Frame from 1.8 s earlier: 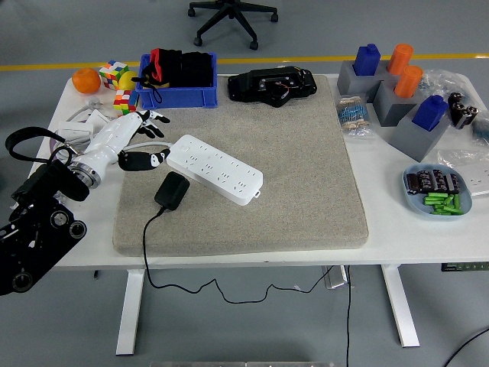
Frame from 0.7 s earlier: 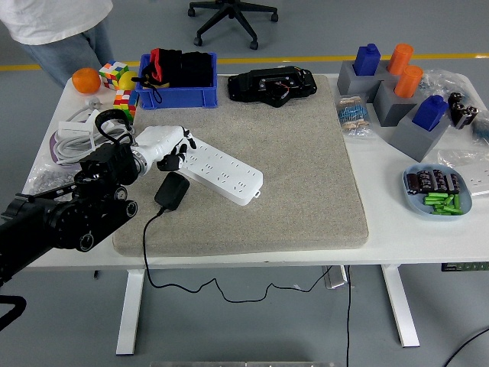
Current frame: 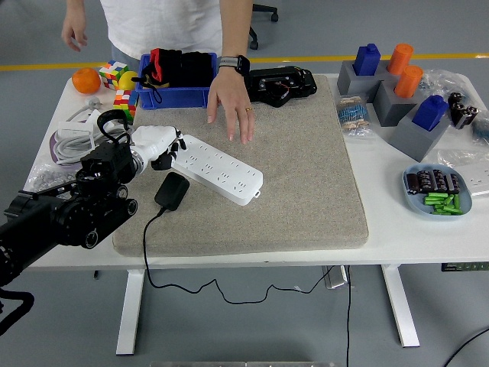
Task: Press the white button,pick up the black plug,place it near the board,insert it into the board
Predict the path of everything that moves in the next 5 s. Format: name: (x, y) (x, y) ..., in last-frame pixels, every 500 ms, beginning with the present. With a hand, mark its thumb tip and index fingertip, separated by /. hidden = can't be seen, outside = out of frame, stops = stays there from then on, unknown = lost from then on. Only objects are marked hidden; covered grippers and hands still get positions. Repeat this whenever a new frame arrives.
black plug adapter: (172, 191) (172, 191) (172, 191) (172, 191) (172, 191) (172, 191) (172, 191) (172, 191) (171, 189) (174, 175) (182, 163)
left robot hand: (176, 145)/(184, 149) (175, 146)/(183, 150) (175, 130)/(184, 133) (180, 138)/(187, 127) (194, 175)/(179, 140) (190, 193)/(167, 153) (187, 205)/(171, 162) (187, 205)/(174, 166) (184, 201)/(174, 167) (186, 186)/(177, 154) (194, 173)/(185, 143)
human hand on the left: (85, 44)/(79, 50) (132, 27)/(130, 36) (153, 32)/(151, 40) (154, 40)/(151, 47) stops
human hand on the right: (210, 122)/(231, 139) (204, 136)/(242, 157) (202, 142)/(246, 164) stops

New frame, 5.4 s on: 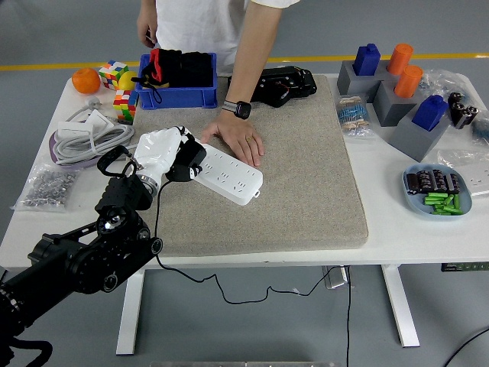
left robot hand: (201, 169)/(193, 139) (194, 171)/(187, 141) (194, 174)/(186, 144) (197, 179)/(185, 134) (202, 181)/(186, 125) (201, 185)/(181, 137) (202, 184)/(180, 145) (207, 174)/(196, 142) (207, 173)/(198, 143) (199, 158)/(189, 129) (166, 137)/(152, 107)

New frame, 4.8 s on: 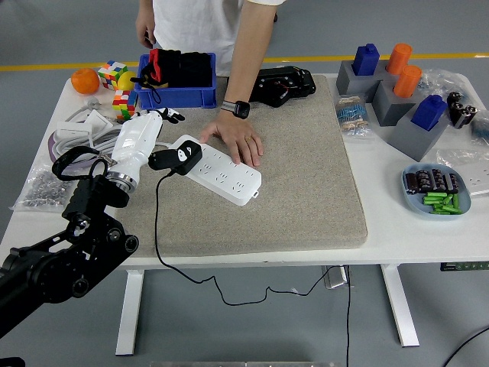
left robot hand: (194, 147)/(183, 119) (124, 122)/(104, 91) (75, 130)/(48, 106) (69, 133)/(42, 112) (64, 130)/(36, 110) (59, 128)/(32, 108) (55, 129)/(28, 110) (56, 128)/(30, 108) (55, 127)/(30, 107) (56, 126)/(29, 105) (57, 124)/(31, 102)
human hand on the left: (153, 41)/(151, 48) (137, 37)/(135, 42) (70, 17)/(71, 23) outside outside outside outside outside outside outside outside
human hand on the right: (202, 141)/(237, 163) (203, 142)/(238, 164) (206, 13)/(208, 21) (141, 11)/(148, 15) outside outside outside outside outside outside outside

